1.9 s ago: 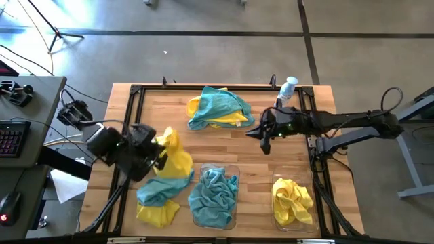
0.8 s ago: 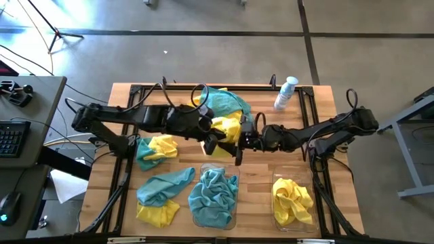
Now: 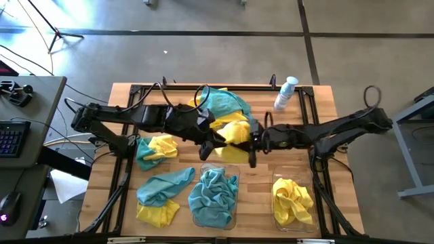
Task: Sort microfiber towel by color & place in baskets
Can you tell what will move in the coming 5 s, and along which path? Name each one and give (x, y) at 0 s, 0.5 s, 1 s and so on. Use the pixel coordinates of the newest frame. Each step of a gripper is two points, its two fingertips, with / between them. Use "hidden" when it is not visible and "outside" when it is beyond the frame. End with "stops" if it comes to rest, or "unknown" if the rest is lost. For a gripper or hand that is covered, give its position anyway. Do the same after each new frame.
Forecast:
yellow microfiber towel: (232, 142) (277, 163) (299, 198) (311, 217) (299, 210) (295, 211) stops
robot's left gripper: (225, 140)/(226, 144) (210, 139)/(211, 143) (205, 144)/(206, 148) (205, 144)/(206, 148) (205, 144)/(206, 148) (204, 149)/(205, 153) stops
robot's right gripper: (232, 144)/(232, 144) (276, 166)/(276, 166) (306, 213)/(306, 213) (340, 226)/(340, 226) (295, 206)/(295, 206) (293, 218)/(293, 218) (289, 219)/(289, 219) (288, 218)/(288, 218) (291, 219)/(294, 215) (289, 216)/(292, 212) (285, 214)/(285, 214)

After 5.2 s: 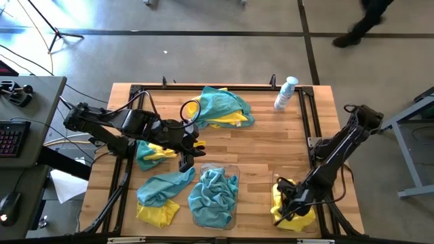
robot's right gripper: (284, 209)/(284, 209) (287, 202)/(287, 202) (294, 198)/(294, 198) (291, 202)/(291, 202) (285, 205)/(285, 205) (286, 209)/(286, 209) (293, 204)/(293, 204) (284, 202)/(284, 202) (283, 201)/(283, 201) (286, 204)/(286, 204) (292, 199)/(292, 199)

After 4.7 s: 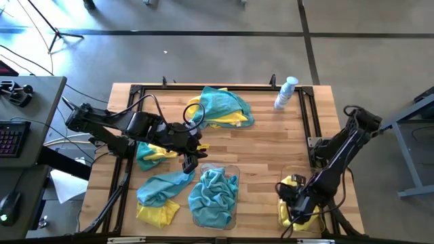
teal microfiber towel: (221, 104) (221, 104) (221, 104) (221, 104) (221, 104) (221, 104) (221, 104) (221, 105) (217, 103) (210, 117) (211, 145)
robot's left gripper: (206, 151)/(207, 155) (206, 150)/(207, 155) (208, 147)/(209, 151) (210, 142)/(213, 145) (214, 128)/(218, 132) (212, 100)/(218, 105) (208, 103)/(212, 109) (207, 105)/(210, 109) (207, 102)/(207, 102) (202, 101)/(202, 101) (204, 143)/(204, 143)
robot's right gripper: (288, 203)/(288, 203) (293, 193)/(293, 193) (280, 171)/(280, 171) (263, 170)/(263, 170) (254, 163)/(254, 163) (250, 144)/(250, 144) (250, 134)/(250, 134) (250, 127)/(250, 127) (250, 127)/(250, 127) (257, 143)/(257, 143) (262, 142)/(262, 142)

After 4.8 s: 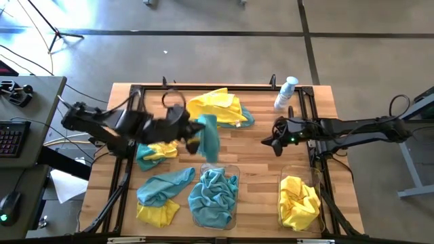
teal microfiber towel: (207, 137) (216, 158) (224, 175) (227, 180) (227, 180) (227, 181) (227, 182) (227, 182) (224, 184) (219, 186) (217, 188)
robot's left gripper: (204, 125)/(204, 125) (200, 166)/(200, 166) (226, 175)/(226, 175) (216, 183)/(216, 183) (218, 186)/(219, 186) (216, 187)/(220, 189) (217, 182)/(221, 185) (212, 182)/(215, 185) (200, 179)/(201, 184) (174, 180)/(174, 185) (167, 184)/(167, 189)
robot's right gripper: (261, 142)/(261, 142) (263, 143)/(263, 143) (263, 144)/(263, 144) (264, 145)/(264, 145) (265, 146)/(265, 146) (265, 146)/(265, 146) (266, 146)/(266, 146) (261, 152)/(261, 152) (239, 174)/(239, 174) (222, 182)/(222, 182) (222, 186)/(222, 186)

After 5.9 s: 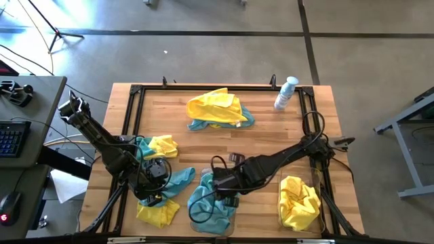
yellow microfiber towel: (161, 147) (161, 147) (161, 147) (161, 147) (161, 147) (162, 148) (166, 147) (182, 129) (205, 131) (221, 139) (217, 141)
robot's left gripper: (167, 184)/(168, 189) (167, 185)/(168, 189) (175, 173)/(177, 177) (180, 159)/(183, 162) (168, 146)/(171, 150) (161, 147)/(164, 150) (167, 145)/(167, 145) (183, 120)/(183, 120) (207, 123)/(207, 123) (225, 128)/(225, 128) (226, 125)/(226, 125)
robot's right gripper: (227, 180)/(227, 180) (242, 172)/(242, 172) (250, 157)/(250, 157) (250, 149)/(250, 149) (248, 140)/(248, 140) (247, 135)/(247, 135) (247, 135)/(247, 135) (243, 132)/(243, 132) (232, 125)/(234, 120) (220, 135)/(221, 125) (216, 135)/(217, 133)

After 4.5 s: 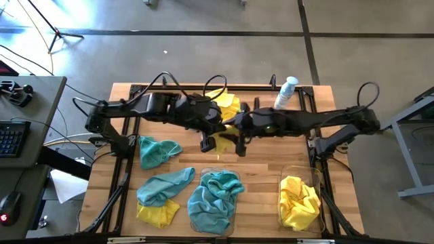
yellow microfiber towel: (221, 139) (217, 141) (227, 143) (265, 159) (300, 182) (297, 191) (297, 195) stops
robot's left gripper: (225, 128)/(225, 128) (226, 125)/(226, 125) (225, 122)/(225, 128) (210, 120)/(211, 126) (200, 121)/(202, 126) stops
robot's right gripper: (220, 135)/(221, 125) (216, 135)/(217, 133) (230, 138)/(230, 137) (267, 156)/(267, 156) (306, 177)/(306, 177) (302, 189)/(302, 189) (293, 199)/(293, 199) (294, 198)/(296, 195) (298, 200)/(303, 192) (306, 200)/(310, 191) (303, 202)/(304, 200)

